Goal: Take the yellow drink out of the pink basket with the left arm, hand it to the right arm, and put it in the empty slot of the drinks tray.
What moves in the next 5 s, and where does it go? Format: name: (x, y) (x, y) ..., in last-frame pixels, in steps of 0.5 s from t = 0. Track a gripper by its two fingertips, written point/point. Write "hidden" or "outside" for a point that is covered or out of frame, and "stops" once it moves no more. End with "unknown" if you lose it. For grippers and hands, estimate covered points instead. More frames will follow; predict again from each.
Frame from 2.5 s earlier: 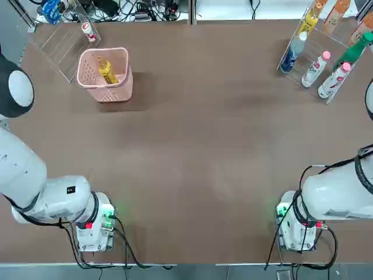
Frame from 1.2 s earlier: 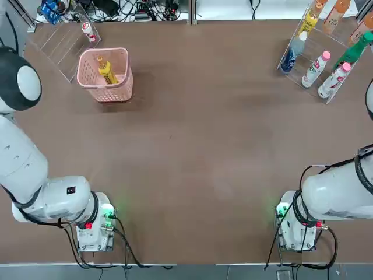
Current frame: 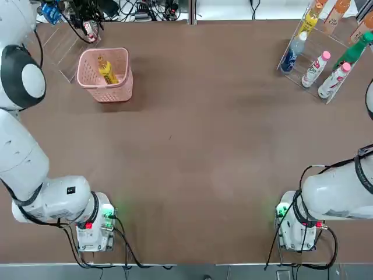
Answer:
yellow drink bottle: (108, 73) (108, 73) (108, 73) (108, 73) (108, 73) (108, 73) (109, 73) (108, 69) (100, 49) (95, 38) (98, 28)
left gripper: (86, 35)/(103, 30) (92, 48)/(109, 42) (95, 57)/(111, 51) (96, 62)/(110, 57) (97, 63)/(108, 60) (98, 64)/(107, 61) (99, 64)/(106, 61) (99, 61)/(105, 58) (88, 35)/(96, 32) (81, 20)/(90, 17) (83, 9)/(93, 5)

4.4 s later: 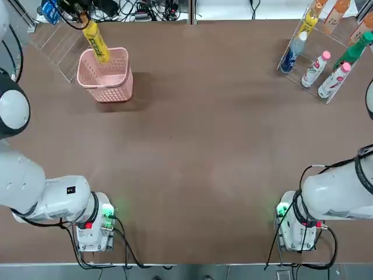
yellow drink bottle: (95, 40) (97, 30) (118, 35) (142, 43) (167, 52) (183, 62) (190, 65) (193, 68) stops
left gripper: (81, 23)/(90, 19) (83, 11)/(93, 8) (105, 16)/(115, 13) (133, 24)/(142, 22) (160, 33)/(169, 32) (178, 50)/(186, 48) (185, 53)/(193, 51) (189, 56)/(196, 55) (189, 58)/(197, 56) (186, 56)/(199, 46) outside

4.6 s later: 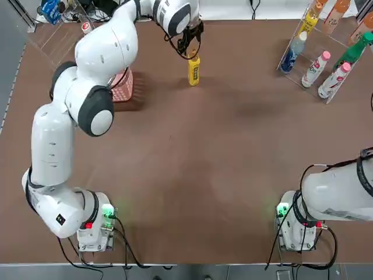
yellow drink bottle: (194, 68) (194, 68) (194, 68) (194, 68) (194, 68) (194, 68) (194, 68) (194, 68) (204, 62) (231, 48) (258, 34)
right gripper: outside outside (238, 10)/(258, 6) (205, 28)/(224, 25) (190, 48)/(205, 47) (188, 54)/(201, 54) (188, 56)/(200, 56) (189, 57)/(198, 57) (202, 50)/(209, 50) (230, 31)/(239, 31) (259, 12)/(268, 13)

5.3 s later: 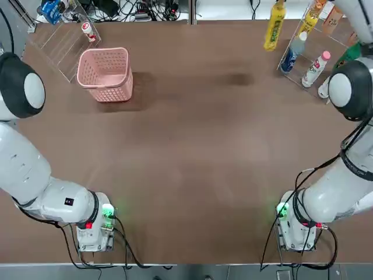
yellow drink bottle: (274, 25) (286, 21) (297, 17) (309, 12) (323, 11) (337, 10) (344, 11) (341, 15) (338, 19) (335, 23) (333, 26)
right gripper: (276, 1)/(286, 2) outside outside outside outside outside outside outside outside outside (342, 3)/(351, 7)

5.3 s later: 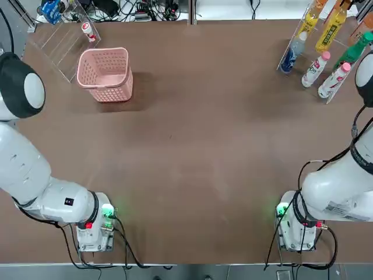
yellow drink bottle: (332, 28) (329, 32) (327, 33) (326, 35) (326, 36) stops
right gripper: (340, 6)/(349, 10) (337, 10)/(345, 14) (335, 12)/(343, 16) (333, 15)/(341, 18) (332, 14)/(342, 18) (331, 10)/(345, 16) (330, 7)/(347, 14) outside outside outside outside

